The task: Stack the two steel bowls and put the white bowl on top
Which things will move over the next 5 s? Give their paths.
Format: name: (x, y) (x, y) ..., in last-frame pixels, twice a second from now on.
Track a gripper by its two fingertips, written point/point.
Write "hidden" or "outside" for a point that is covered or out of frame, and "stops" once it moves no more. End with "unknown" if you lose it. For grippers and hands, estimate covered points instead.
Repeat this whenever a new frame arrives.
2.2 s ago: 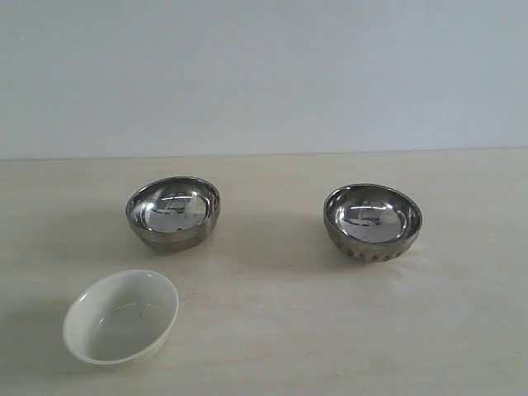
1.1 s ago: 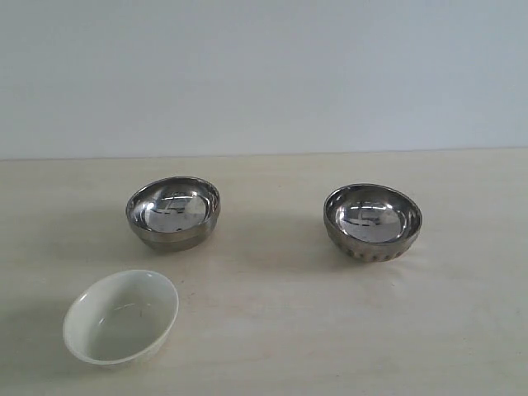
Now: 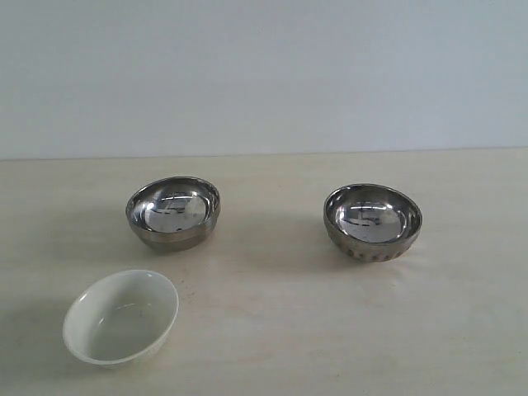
smooth steel bowl: (173, 214) (173, 214) (173, 214) (173, 214) (169, 217) (190, 224) (230, 234) (250, 271) (256, 293) (258, 306) (259, 306)
robot's right gripper: outside (336, 141)/(379, 147) (190, 182)/(243, 180) (188, 209)/(231, 213) (208, 215)/(212, 216) (195, 185)/(196, 185) (263, 191)/(264, 191) (300, 259)/(301, 259) (299, 274)/(300, 274) (301, 285)/(302, 285) (303, 289)/(304, 289)

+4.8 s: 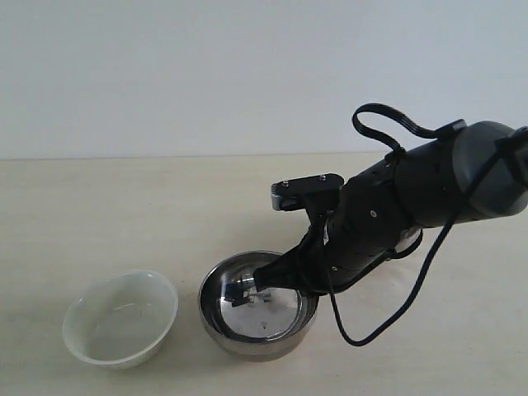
dimpled steel bowl: (372, 223) (372, 223) (372, 223) (372, 223) (372, 223) (371, 225) (367, 229) (365, 230) (370, 218) (320, 230) (275, 257)
robot's right gripper: (303, 289)/(304, 289) (288, 293)/(321, 285) (316, 219)/(352, 217) (393, 203)/(431, 204) (394, 229)/(430, 230) (384, 240)/(417, 242) (395, 233)/(398, 234) (405, 239)/(409, 239) (419, 218)/(423, 217) (358, 221)/(362, 220) (313, 243)/(317, 242)

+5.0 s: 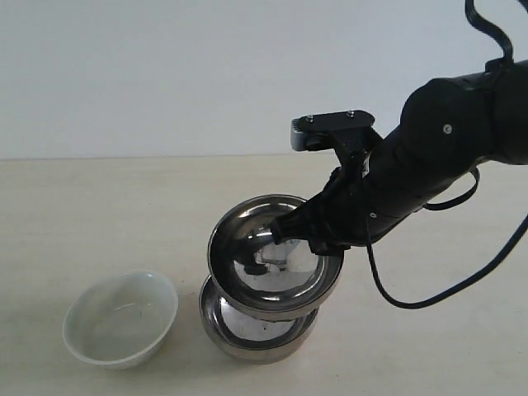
dimpled steel bowl: (275, 257) (267, 273) (261, 281) (255, 290) (254, 288) (262, 285) (260, 289) (260, 289) (259, 291) stops
robot's right gripper: (313, 243)/(317, 242) (305, 261)/(308, 261) (306, 269)/(308, 269) (293, 277)/(295, 277) (291, 275)/(293, 275) (275, 277)/(305, 270) (270, 254)/(301, 247) (272, 220)/(288, 217) (284, 248)/(285, 248) (284, 250)/(285, 250) (236, 223)/(236, 223)

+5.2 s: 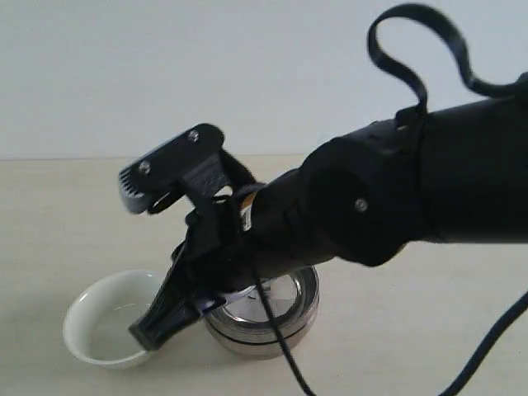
white ceramic bowl: (120, 318) (120, 318) (120, 318) (124, 320) (128, 324) (113, 314) (118, 289) (186, 274) (254, 258) (263, 279) (263, 284)
robot's right gripper: (174, 277)/(175, 277) (92, 382)/(140, 315) (78, 389)/(123, 326) outside/(122, 347) (99, 374)/(101, 371) (64, 369)/(64, 368) (37, 321)/(38, 320) (149, 256)/(149, 255) (208, 279)/(208, 278) (220, 305)/(220, 304) (221, 310)/(221, 310)

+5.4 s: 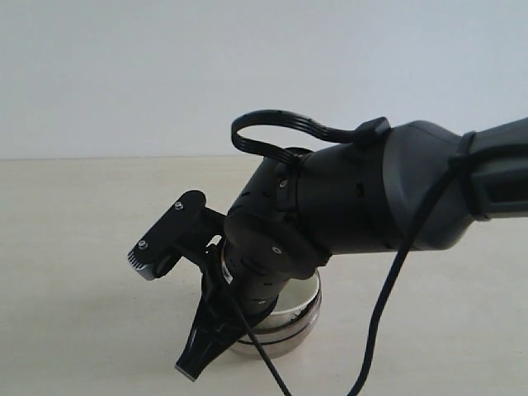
robot's right gripper: (223, 317)/(224, 316) (203, 303)/(225, 272) (200, 287)/(201, 286) (203, 327)/(204, 327) (203, 320)/(203, 319) (224, 329)/(224, 329) (226, 327)/(226, 327) (232, 278)/(232, 278) (300, 151)/(300, 151) outside outside

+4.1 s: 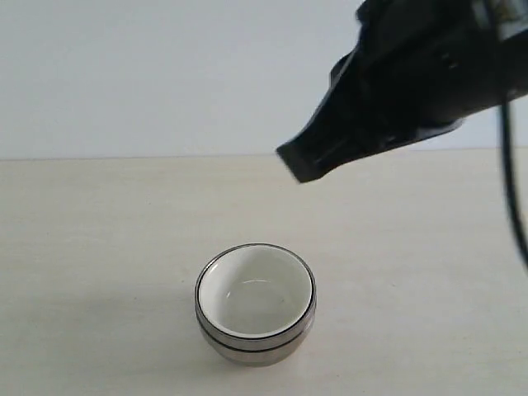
robot's right gripper: (329, 110)/(330, 110) outside stops

